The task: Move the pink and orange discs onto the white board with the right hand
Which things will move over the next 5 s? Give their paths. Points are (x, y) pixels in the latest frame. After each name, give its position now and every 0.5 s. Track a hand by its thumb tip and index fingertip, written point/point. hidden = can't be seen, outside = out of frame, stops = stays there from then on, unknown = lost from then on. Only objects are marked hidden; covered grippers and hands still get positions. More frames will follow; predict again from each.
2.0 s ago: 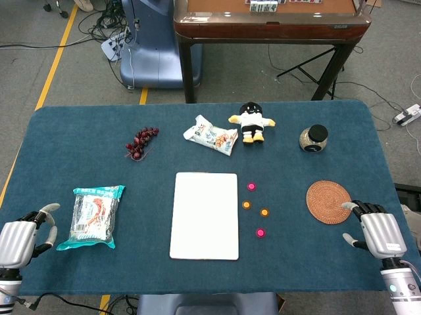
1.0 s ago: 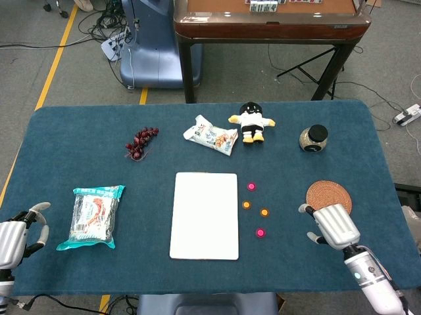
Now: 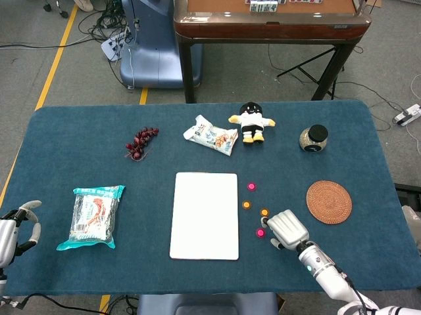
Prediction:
pink disc: (261, 233) (261, 233) (261, 233) (261, 233) (257, 232) (241, 228) (224, 236) stops
left robot hand: (38, 224)/(40, 203) (37, 224)/(39, 202) (38, 224)/(40, 203) (38, 224)/(41, 203) (37, 224)/(39, 203) (34, 223)/(35, 202) (24, 221)/(24, 199) (25, 221)/(26, 199) stops
right robot hand: (272, 241)/(264, 226) (269, 241)/(261, 227) (266, 240)/(258, 226) (264, 238)/(258, 228) (260, 237)/(255, 227) (245, 233)/(239, 222) (228, 242)/(221, 231) (231, 235)/(224, 222) (253, 213)/(247, 199) (260, 200)/(255, 185) (260, 194)/(255, 181)

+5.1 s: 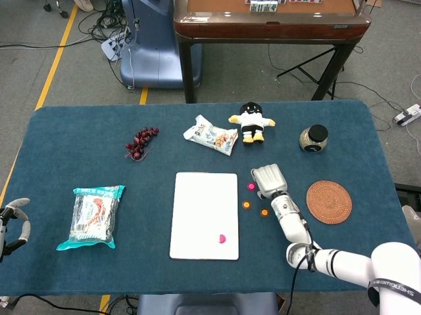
pink disc: (251, 187) (251, 187) (251, 187) (251, 187) (249, 187) (238, 192) (217, 212) (207, 228) (203, 240) stops
right robot hand: (259, 193)/(255, 180) (258, 192)/(253, 181) (255, 192)/(252, 182) (254, 192)/(251, 182) (251, 191)/(249, 182) (240, 198)/(236, 187) (220, 217)/(215, 207) (211, 232)/(202, 221) (208, 242)/(195, 229) (222, 230)/(209, 215) (245, 215)/(239, 201)

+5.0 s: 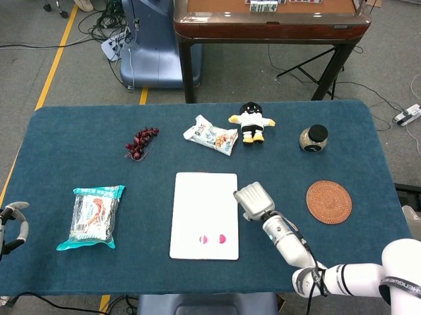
orange disc: hidden (246, 205) (246, 205) (246, 205) (246, 205) (246, 205) (239, 206) (226, 205) (219, 205) stops
left robot hand: (25, 222)/(28, 205) (22, 222)/(25, 204) (20, 221)/(22, 203) (18, 221)/(21, 203) (18, 221)/(20, 203) (17, 220)/(19, 203) (16, 220)/(18, 203) (16, 220)/(18, 203) (14, 220)/(16, 203) (18, 220)/(20, 203) (22, 221)/(25, 203)
right robot hand: (245, 215)/(239, 201) (251, 212)/(245, 200) (250, 211)/(245, 199) (250, 211)/(245, 200) (249, 211)/(245, 200) (249, 211)/(245, 201) (241, 210)/(237, 201) (229, 210)/(224, 200) (226, 212)/(210, 186) (253, 211)/(242, 190) (271, 218)/(262, 198)

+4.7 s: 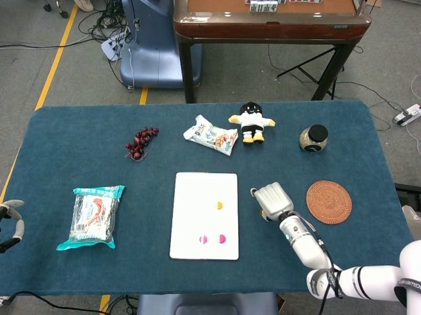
orange disc: (264, 213) (264, 213) (264, 213) (264, 213) (264, 213) (264, 213) (258, 208) (241, 205) (222, 204) (211, 204) (207, 206)
left robot hand: (20, 220)/(23, 203) (23, 221)/(26, 203) (22, 221)/(25, 203) (21, 221)/(24, 203) (20, 221)/(23, 203) (20, 221)/(22, 203) (21, 221)/(23, 203) (17, 220)/(19, 203) (13, 220)/(15, 203) stops
right robot hand: (264, 215)/(253, 195) (276, 220)/(267, 201) (274, 222)/(266, 205) (271, 220)/(263, 206) (268, 219)/(261, 207) (267, 219)/(262, 209) (260, 213)/(256, 203) (243, 210)/(238, 200) (225, 209)/(220, 199) (214, 210)/(210, 200) (209, 211)/(201, 197)

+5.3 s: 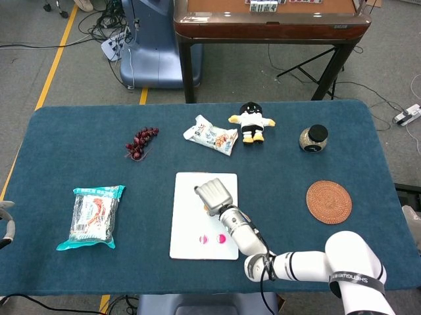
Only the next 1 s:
left robot hand: (11, 221)/(14, 203) (15, 222)/(17, 204) (26, 224)/(29, 207)
right robot hand: (209, 212)/(197, 192) (219, 210)/(205, 188) (262, 207)/(252, 186)

